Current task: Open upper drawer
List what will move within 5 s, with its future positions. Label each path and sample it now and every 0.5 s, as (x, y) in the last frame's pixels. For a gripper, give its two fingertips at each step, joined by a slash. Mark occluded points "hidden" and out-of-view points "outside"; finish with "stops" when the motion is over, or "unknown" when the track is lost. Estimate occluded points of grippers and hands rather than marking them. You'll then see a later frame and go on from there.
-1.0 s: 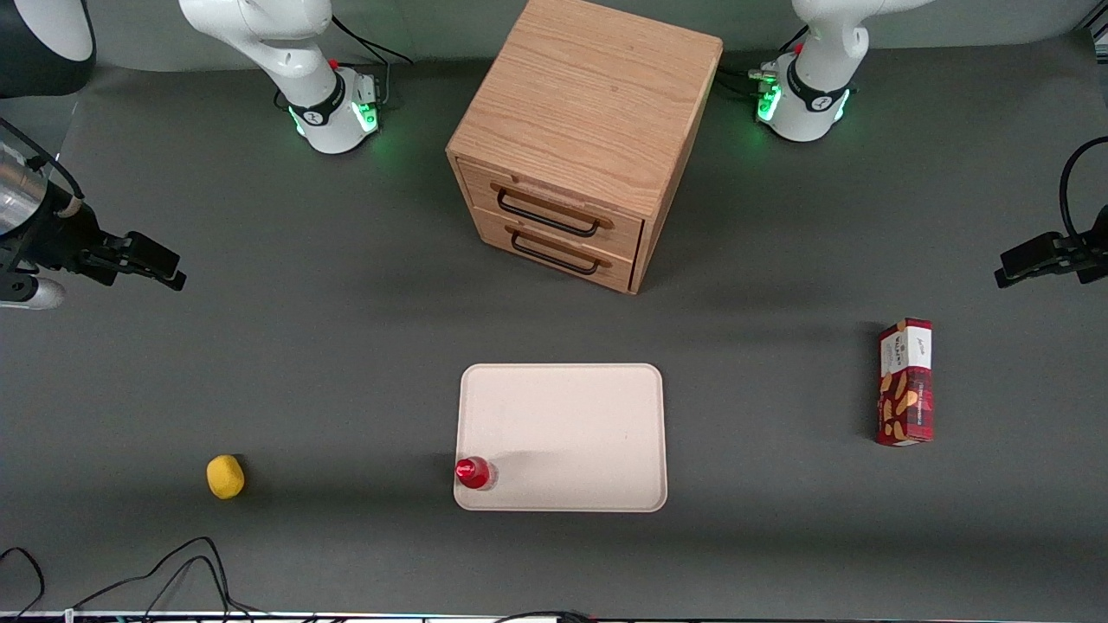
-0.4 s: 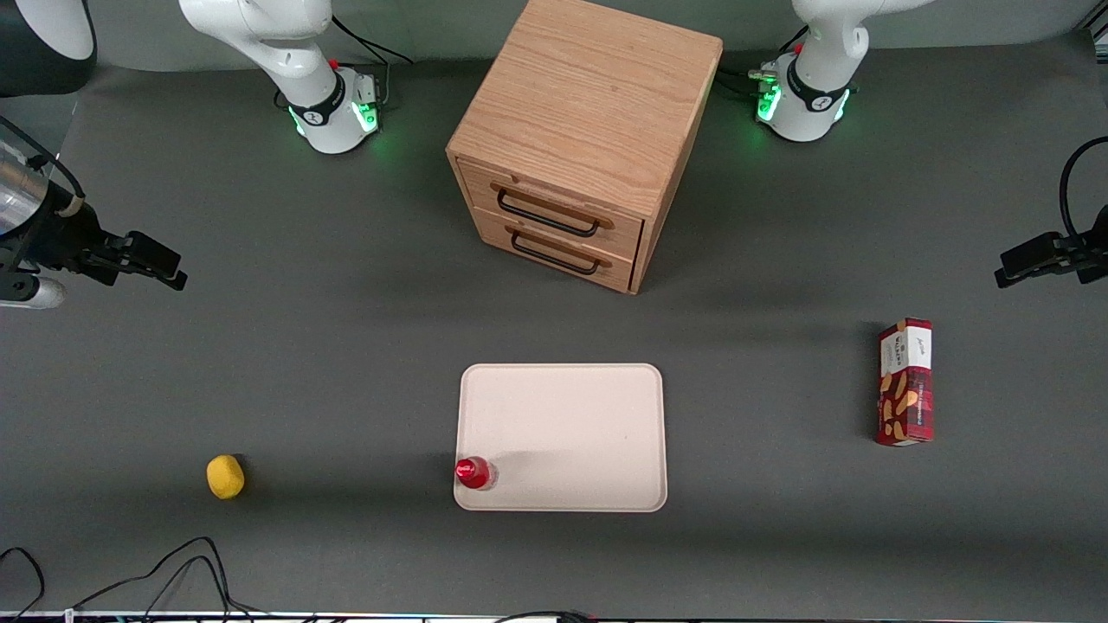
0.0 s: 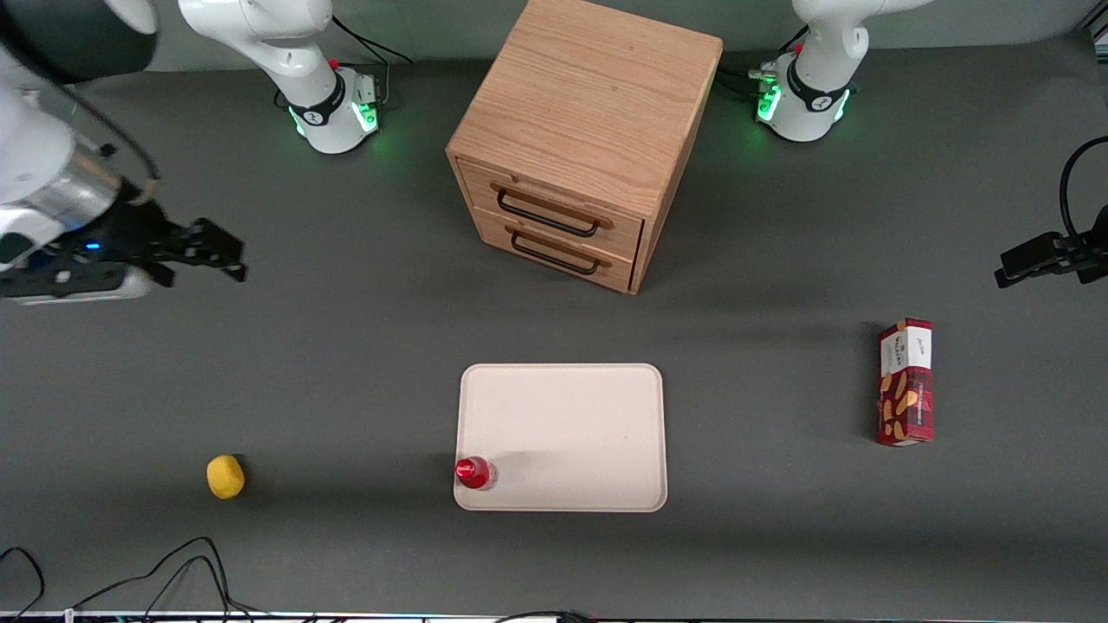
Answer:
upper wooden drawer with black handle: (576, 140) (576, 140) (576, 140) (576, 140) (576, 140) (576, 140) (576, 140) (576, 141) (569, 157) (558, 183) (549, 204)
gripper: (175, 281)/(241, 276) (351, 262)/(413, 233) (461, 235)/(509, 189) (481, 243)/(518, 191) (502, 252)/(532, 201) (511, 255)/(539, 207) (516, 260)/(543, 213) (515, 264)/(542, 217) (509, 285)/(536, 238) (498, 315)/(525, 268) (486, 338)/(514, 290)

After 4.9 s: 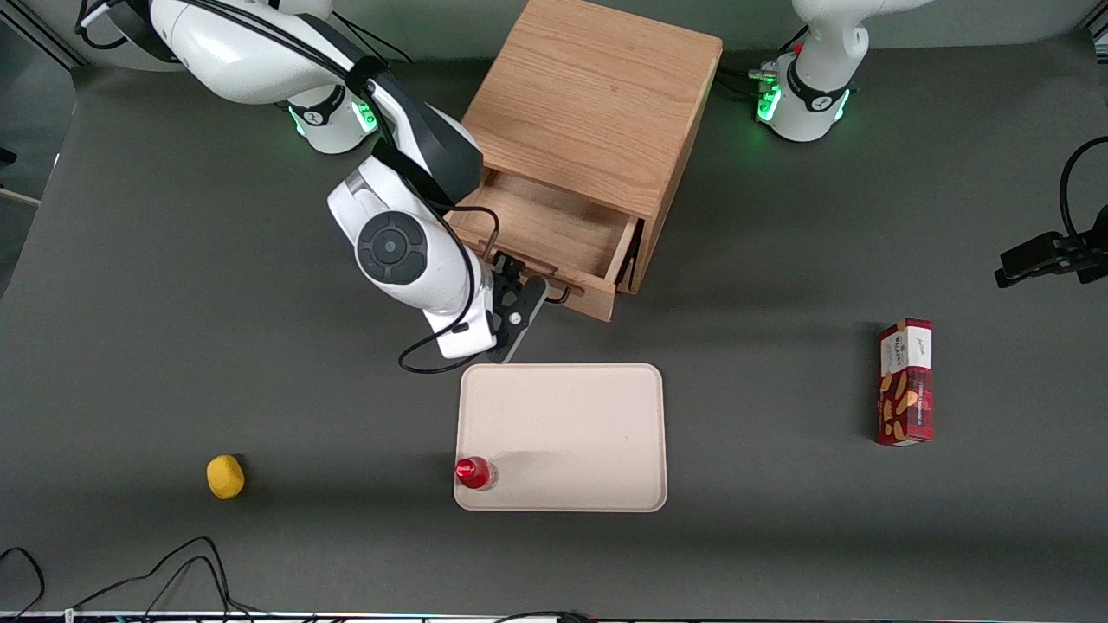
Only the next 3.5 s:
upper wooden drawer with black handle: (551, 201) (543, 220) (535, 238) (529, 252) (523, 267) stops
gripper: (489, 334)/(517, 287) (476, 355)/(505, 307) (466, 375)/(495, 327) (451, 393)/(481, 344) (440, 409)/(472, 361) (434, 414)/(469, 362) (332, 426)/(388, 374) (193, 348)/(253, 330)

